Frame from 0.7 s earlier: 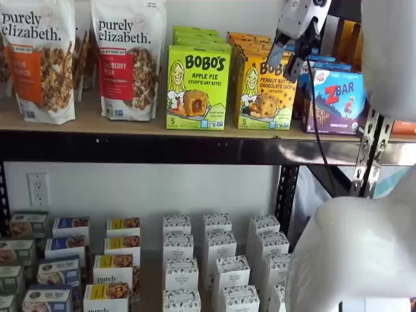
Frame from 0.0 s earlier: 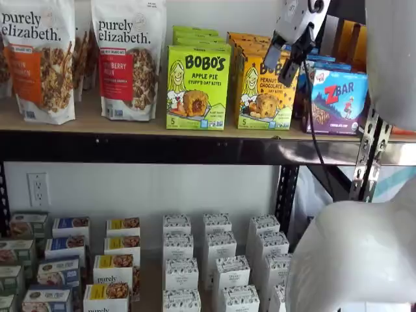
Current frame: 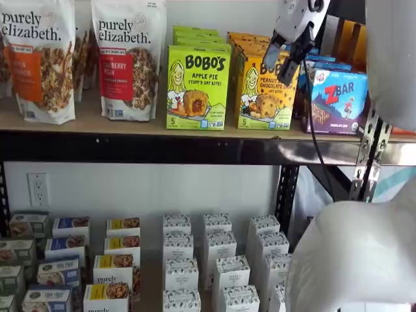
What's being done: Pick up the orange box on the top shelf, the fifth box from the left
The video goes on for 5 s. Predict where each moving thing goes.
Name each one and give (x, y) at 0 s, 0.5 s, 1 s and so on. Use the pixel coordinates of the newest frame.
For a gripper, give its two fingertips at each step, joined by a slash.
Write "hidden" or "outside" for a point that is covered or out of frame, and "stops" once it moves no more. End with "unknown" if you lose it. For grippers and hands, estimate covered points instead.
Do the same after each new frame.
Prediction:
robot gripper: (268, 66)/(283, 83) (271, 52)/(283, 75) (273, 44)/(283, 70) (272, 45)/(282, 71) (272, 47)/(283, 73) (274, 52)/(285, 77) (276, 57)/(288, 82) (276, 61)/(287, 85) (276, 64)/(286, 88) (277, 65)/(286, 87) (279, 68)/(286, 85)

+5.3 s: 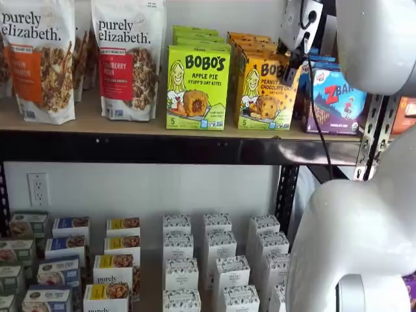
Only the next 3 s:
orange Bobo's oat bites box: (267, 91) (267, 91) (268, 91) (268, 91) (270, 87) (272, 87) (276, 95)
robot gripper: (280, 70)/(287, 84) (280, 72)/(285, 84) (279, 73)/(283, 85) (279, 74)/(282, 86) (281, 69)/(284, 81) (285, 68)/(288, 79) (289, 76)/(293, 89)

